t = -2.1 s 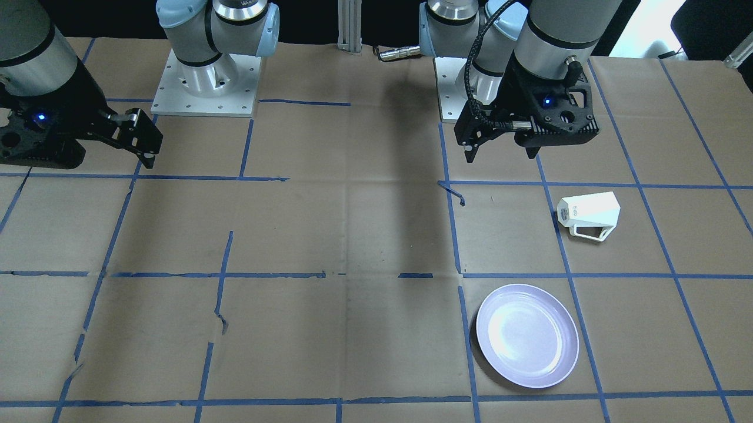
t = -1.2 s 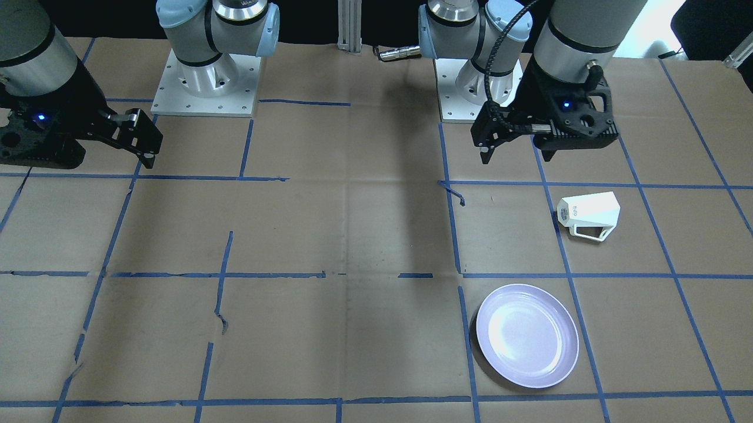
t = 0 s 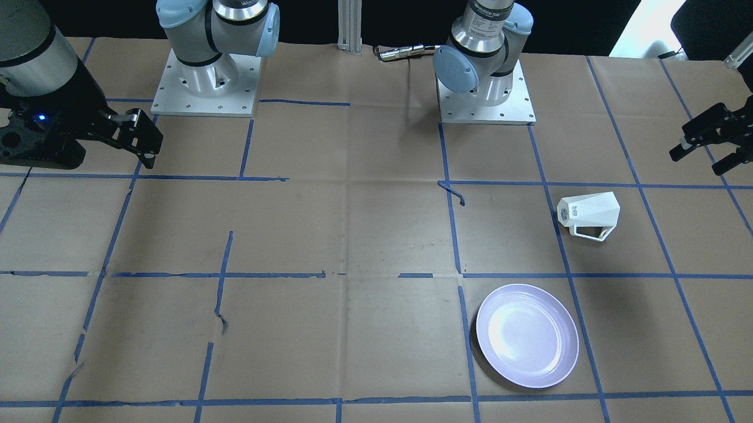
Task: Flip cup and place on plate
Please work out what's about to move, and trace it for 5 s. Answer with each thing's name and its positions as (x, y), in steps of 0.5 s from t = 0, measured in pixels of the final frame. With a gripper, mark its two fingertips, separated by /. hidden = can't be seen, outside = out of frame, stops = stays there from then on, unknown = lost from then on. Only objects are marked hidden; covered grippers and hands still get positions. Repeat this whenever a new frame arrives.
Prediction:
white faceted cup with handle: (589, 214) (589, 214) (589, 214) (589, 214) (589, 214) (589, 214) (589, 216) (593, 216) (605, 209) (619, 195) (621, 192)
robot's left gripper: (710, 173)/(671, 160) (693, 191)/(674, 170) (650, 212)/(645, 187) (624, 216)/(629, 190) (617, 213)/(628, 187) (609, 215)/(624, 191) (607, 215)/(618, 197) (611, 208)/(612, 206) (632, 197)/(632, 196) (665, 165)/(665, 164) (631, 180)/(630, 179)

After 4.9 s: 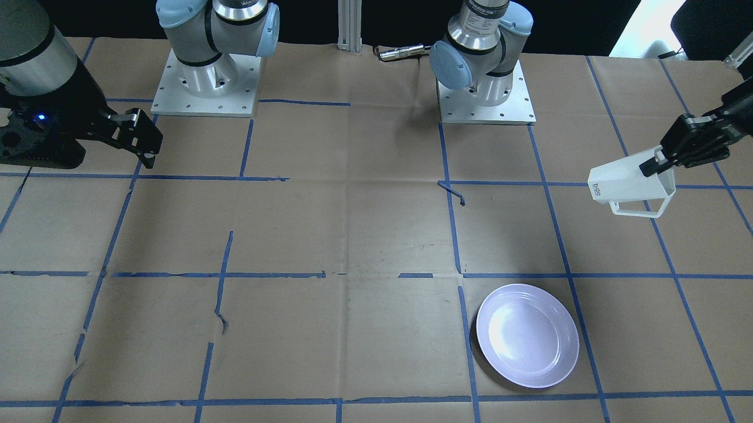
white faceted cup with handle: (631, 184) (594, 223) (570, 277) (554, 312) (545, 332) (539, 340) (538, 333) stops
robot's left gripper: (643, 174)/(642, 173) (581, 209)/(580, 209) (540, 256)/(538, 256) (535, 309)/(533, 308) (525, 334)/(523, 333) (526, 329)/(521, 328) (555, 313)/(518, 303) (561, 253)/(507, 243) (529, 191)/(473, 185) (510, 152)/(453, 146) (518, 150)/(461, 144)

